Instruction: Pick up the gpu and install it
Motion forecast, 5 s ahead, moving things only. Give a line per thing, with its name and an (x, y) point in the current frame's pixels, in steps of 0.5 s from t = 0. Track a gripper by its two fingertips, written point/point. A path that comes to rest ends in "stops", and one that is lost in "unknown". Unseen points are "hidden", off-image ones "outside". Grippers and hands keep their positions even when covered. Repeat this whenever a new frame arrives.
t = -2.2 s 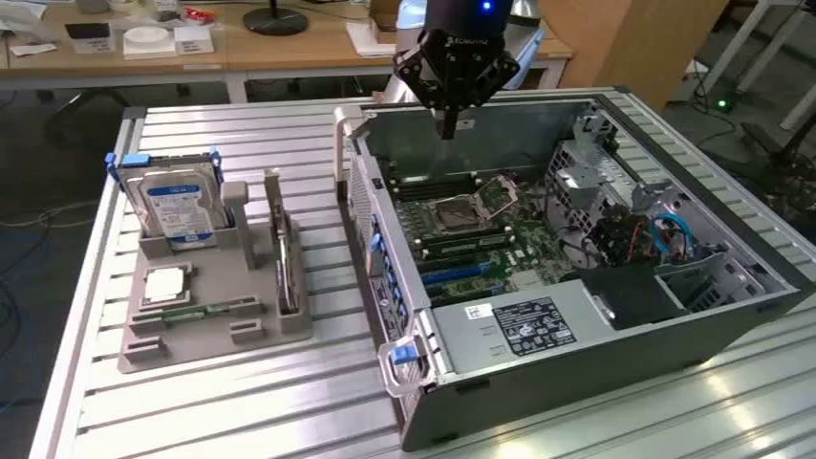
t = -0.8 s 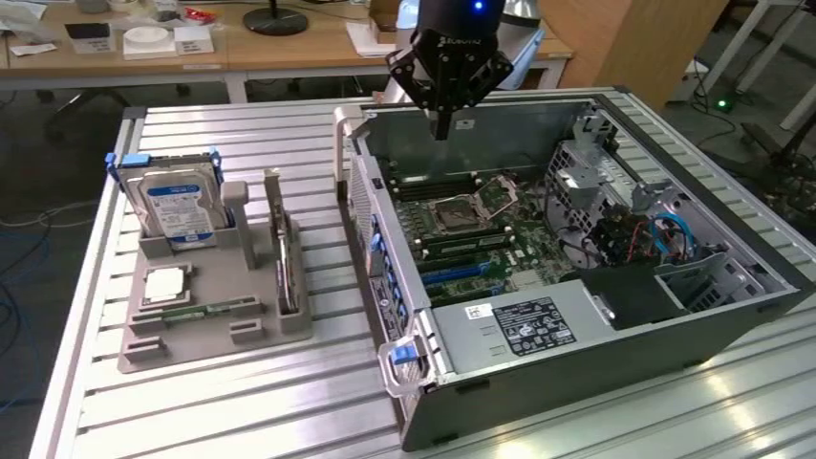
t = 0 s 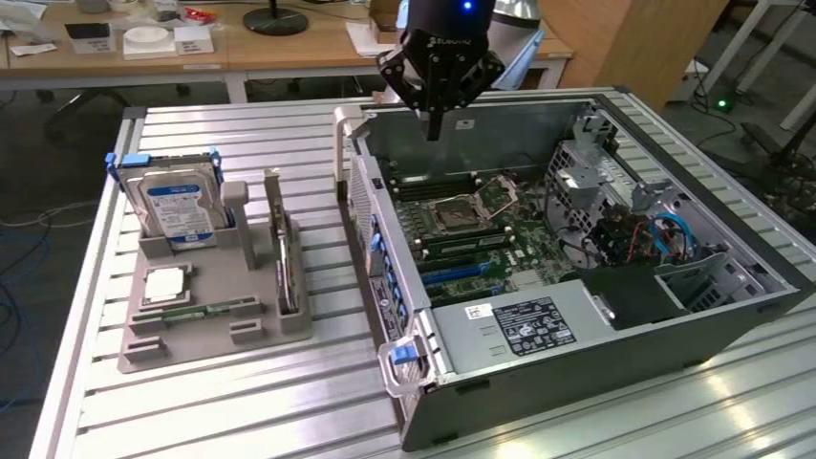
gripper: (430, 135)/(430, 135) (425, 136)/(425, 136) (419, 136)/(418, 136) (413, 137)/(413, 137) (406, 137)/(406, 137) (402, 138)/(401, 138) (398, 138)/(397, 138) (394, 139)/(394, 139) (391, 139)/(390, 139) (387, 139)/(386, 139) (383, 140)/(383, 140)

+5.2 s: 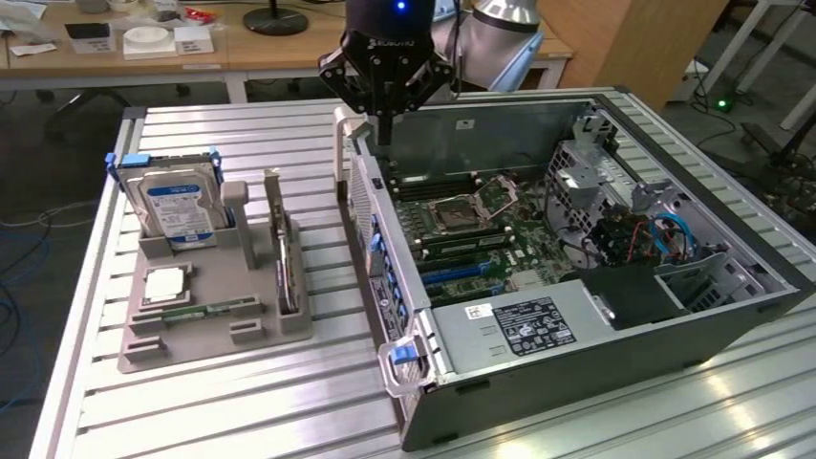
gripper: (382, 140)/(381, 140) (378, 140)/(377, 140) (373, 141)/(373, 141) (370, 141)/(369, 141) (365, 141)/(365, 142) (361, 142)/(361, 142) (358, 142)/(357, 142) (354, 143)/(353, 143) (350, 143)/(349, 143) (346, 143)/(345, 143) (342, 144)/(342, 144)

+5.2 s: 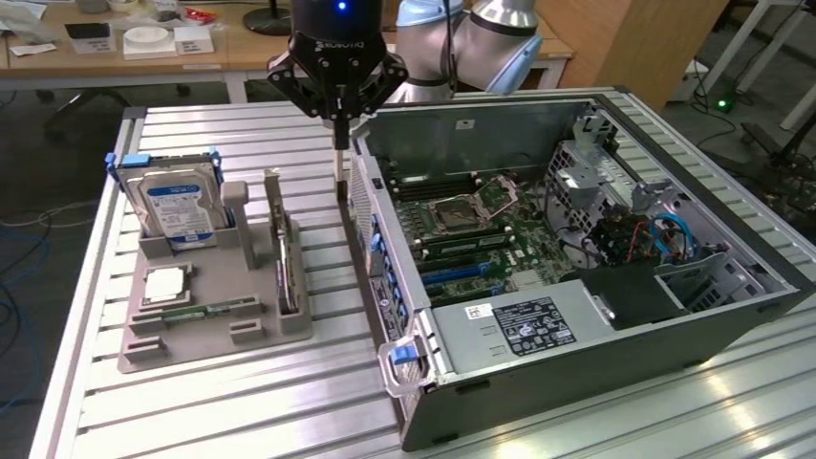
gripper: (341, 144)/(340, 144) (335, 145)/(335, 145) (331, 145)/(330, 145) (327, 146)/(326, 146) (323, 146)/(322, 146) (319, 146)/(318, 146) (316, 147)/(315, 147) (312, 147)/(312, 147) (309, 148)/(308, 148) (305, 148)/(305, 148) (301, 149)/(301, 149)

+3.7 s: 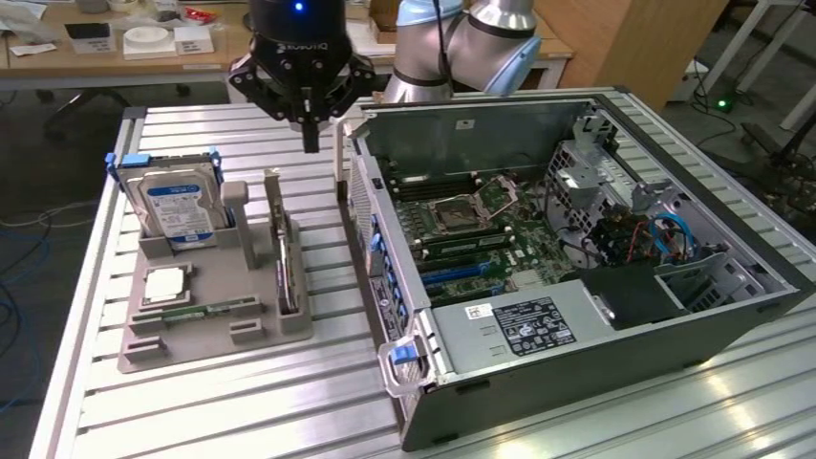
gripper: (311, 147)/(310, 147) (307, 148)/(307, 148) (304, 148)/(303, 148) (300, 149)/(299, 149) (296, 149)/(295, 149) (292, 150)/(291, 150) (289, 150)/(288, 150) (284, 151)/(284, 151) (279, 151)/(278, 151) (273, 152)/(272, 152) (267, 153)/(266, 153)

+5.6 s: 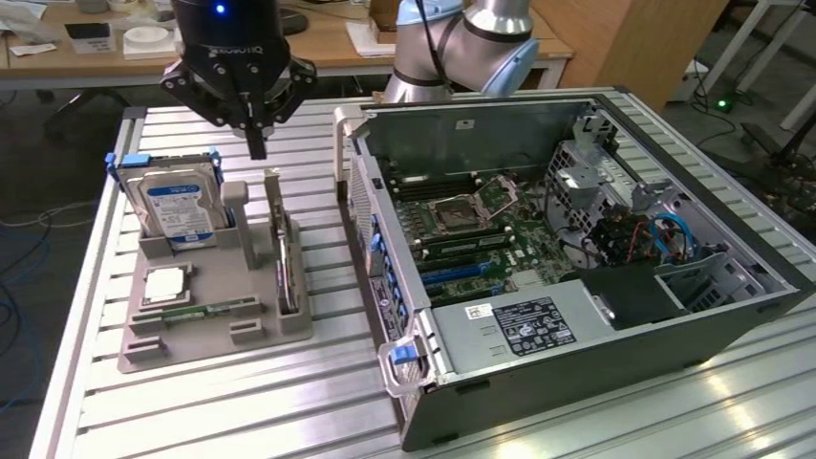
gripper: (258, 154)/(257, 154) (253, 154)/(252, 154) (253, 154)/(252, 154) (253, 154)/(252, 154) (254, 154)/(251, 155) (266, 154)/(239, 155) (274, 152)/(229, 154) (280, 150)/(223, 153) (279, 151)/(221, 154) (277, 154)/(220, 158) (279, 159)/(222, 164)

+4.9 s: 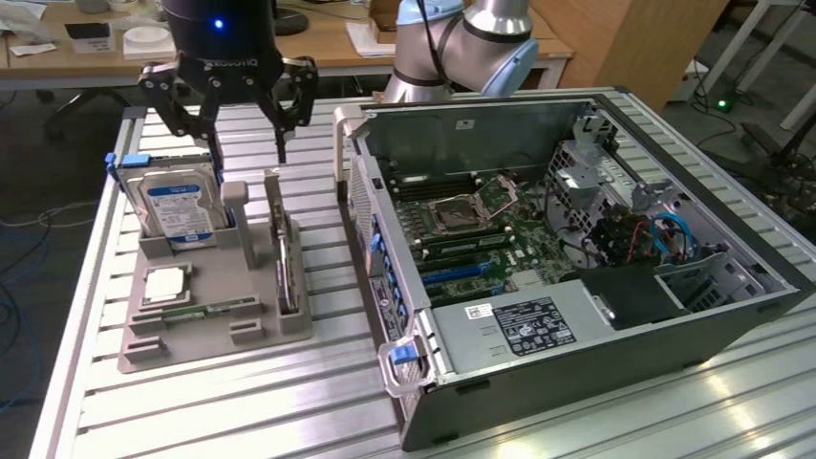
gripper: (278, 157)/(222, 162) (280, 165)/(224, 170) (281, 168)/(226, 174) (283, 173)/(228, 179) (284, 179)/(230, 185) (285, 184)/(231, 190) (287, 188)/(234, 195) (289, 192)/(236, 198) (289, 195)/(237, 201) stops

